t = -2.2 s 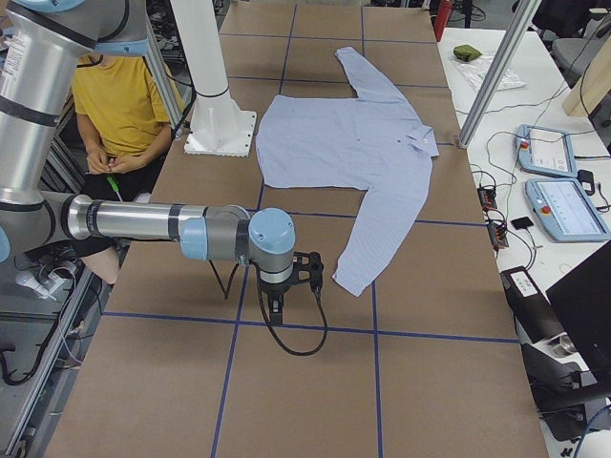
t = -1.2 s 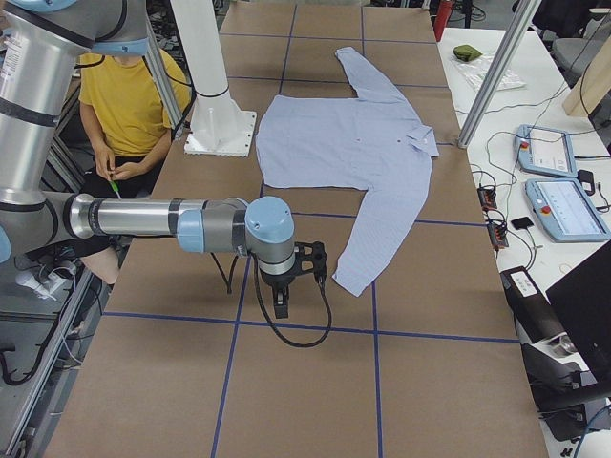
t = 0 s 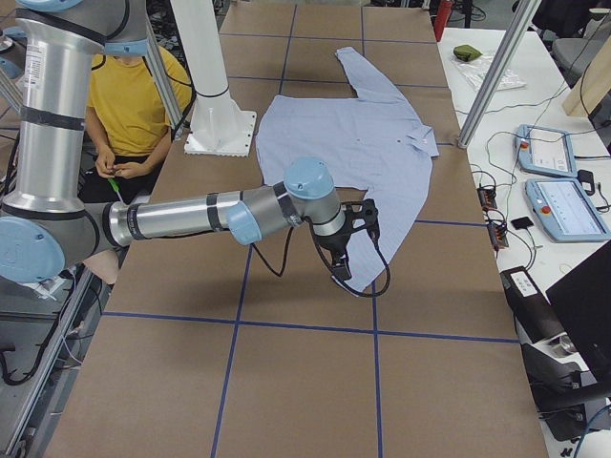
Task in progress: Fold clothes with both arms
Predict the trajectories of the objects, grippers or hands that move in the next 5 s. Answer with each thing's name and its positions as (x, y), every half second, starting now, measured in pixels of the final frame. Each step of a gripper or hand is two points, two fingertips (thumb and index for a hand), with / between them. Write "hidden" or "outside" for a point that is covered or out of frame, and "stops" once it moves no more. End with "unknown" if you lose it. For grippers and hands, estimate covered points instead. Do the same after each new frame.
light blue striped shirt: (358, 153) (358, 153) (358, 153) (358, 153) (358, 153) (358, 153) (358, 153) (358, 153) (356, 149) (353, 145) (349, 138)
hand on the left: (112, 167)/(111, 176) outside outside outside outside outside outside outside outside (128, 159)/(133, 167) (125, 159)/(130, 167)
hand on the right: (117, 167)/(114, 175) (122, 166)/(119, 175) (127, 165)/(124, 175) (131, 166)/(127, 177) (133, 165)/(129, 177) (134, 164)/(131, 175) (136, 164)/(132, 174) (137, 164)/(133, 174) (138, 161)/(134, 171) (138, 159)/(133, 168) (134, 161)/(127, 169)
robot's right gripper: (343, 245)/(347, 277) (356, 238)/(355, 267) (353, 236)/(348, 260) (350, 251)/(347, 270) (347, 263)/(343, 280) (343, 269)/(340, 284) (342, 270)/(339, 282) (342, 273)/(342, 273) (361, 240)/(361, 241) (394, 159)/(394, 159) (393, 113)/(393, 113)

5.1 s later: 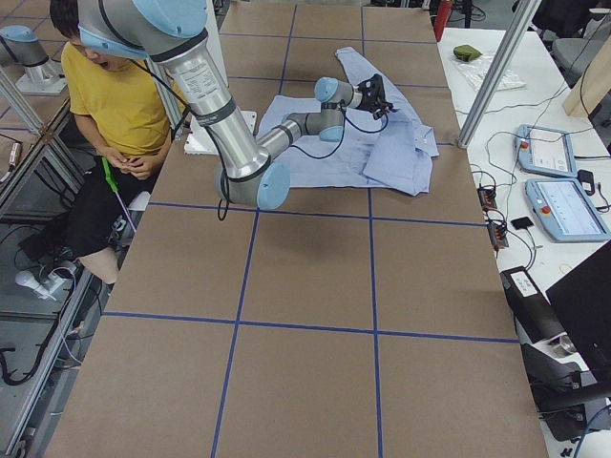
robot's left gripper: outside outside outside outside outside (362, 9)/(352, 17) (351, 26)/(345, 31) (343, 40)/(341, 43) (340, 48)/(339, 51) (339, 51)/(338, 53) (339, 53)/(338, 55)
robot's right gripper: (392, 108)/(392, 108) (381, 98)/(381, 98) (368, 105)/(368, 105) (363, 88)/(363, 99) (380, 92)/(378, 106) (380, 118)/(381, 134) (381, 153)/(388, 173) (375, 189)/(383, 216) (372, 195)/(380, 222) stops

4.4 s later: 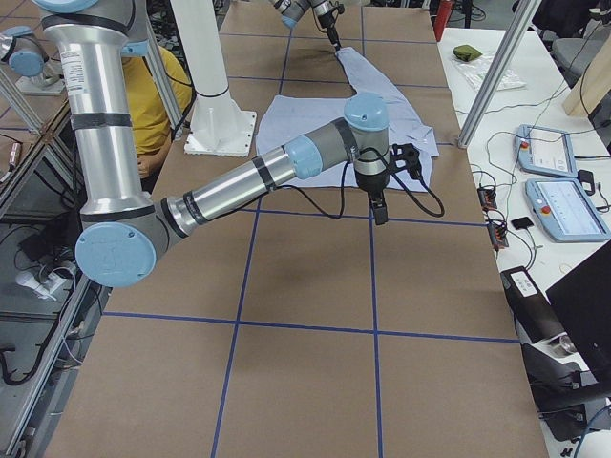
robot's left gripper: (339, 50)/(338, 53) (339, 53)/(338, 55) (339, 54)/(339, 54) (341, 54)/(341, 54) (356, 56)/(356, 56) (364, 68)/(364, 68) (364, 91)/(364, 91) (361, 114)/(361, 114) (353, 126)/(352, 125) (347, 125)/(342, 125) (335, 101)/(327, 104)
robot's right gripper: (372, 196)/(380, 223) (372, 196)/(380, 223) (372, 196)/(380, 223) (371, 196)/(379, 224) (370, 198)/(378, 225) (370, 199)/(378, 226) (370, 199)/(377, 226) (370, 199)/(377, 227) (370, 200)/(377, 227) (370, 196)/(375, 223) (346, 182)/(349, 209)

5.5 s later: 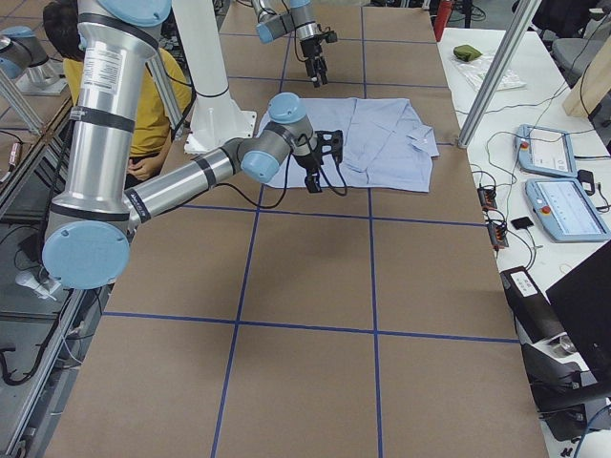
robot's left gripper: (322, 82)/(314, 85) (301, 83)/(297, 87) (289, 91)/(285, 98) (287, 96)/(285, 101) (285, 96)/(283, 101) stops
robot's right gripper: (309, 161)/(306, 185) (286, 163)/(281, 184) (281, 163)/(276, 184) stops

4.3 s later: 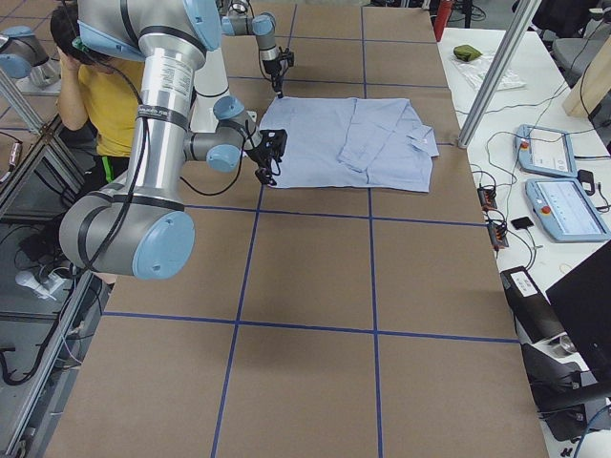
light blue striped shirt: (346, 143) (346, 143) (346, 143) (346, 143) (346, 143) (346, 143) (346, 143) (345, 143) (338, 138) (333, 134) (333, 134)
hand on the left: (75, 57)/(70, 47) (77, 58)/(72, 48) (79, 59)/(73, 49) (80, 59)/(75, 50) (96, 96)/(94, 93) (112, 133)/(113, 137) (124, 163)/(128, 173) stops
robot's left gripper: (281, 99)/(281, 100) (281, 99)/(281, 99) (281, 99)/(281, 99) (282, 98)/(282, 98) (283, 98)/(283, 98) (284, 97)/(284, 97) (284, 96)/(284, 96) (284, 96)/(284, 96) (282, 88)/(282, 88) (271, 52)/(271, 52) (288, 57)/(288, 57)
robot's right gripper: (280, 163)/(275, 184) (280, 163)/(275, 184) (279, 165)/(273, 185) (275, 172)/(271, 184) (274, 176)/(271, 187) (273, 177)/(270, 187) (272, 179)/(269, 188) (270, 183)/(270, 186) (268, 173)/(268, 173) (255, 138)/(255, 138) (274, 134)/(274, 134)

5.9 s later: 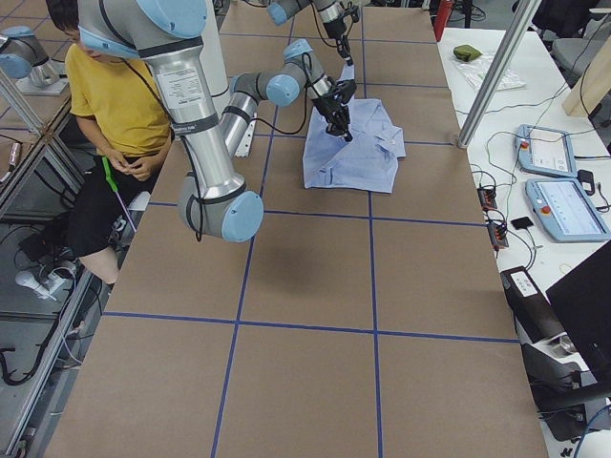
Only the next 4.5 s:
robot's left gripper: (351, 66)/(351, 67) (371, 91)/(371, 91) (380, 102)/(380, 102) (385, 97)/(385, 97) (388, 91)/(388, 91) (390, 85)/(390, 85) (390, 85)/(390, 85) (390, 83)/(388, 86) (384, 74)/(377, 83) (349, 80)/(342, 87)
robot's right gripper: (349, 141)/(349, 141) (370, 158)/(370, 158) (384, 183)/(384, 184) (391, 184)/(391, 185) (395, 173)/(395, 173) (400, 158)/(400, 159) (399, 166)/(399, 166) (399, 169)/(398, 173) (397, 161)/(394, 180) (396, 160)/(392, 180)

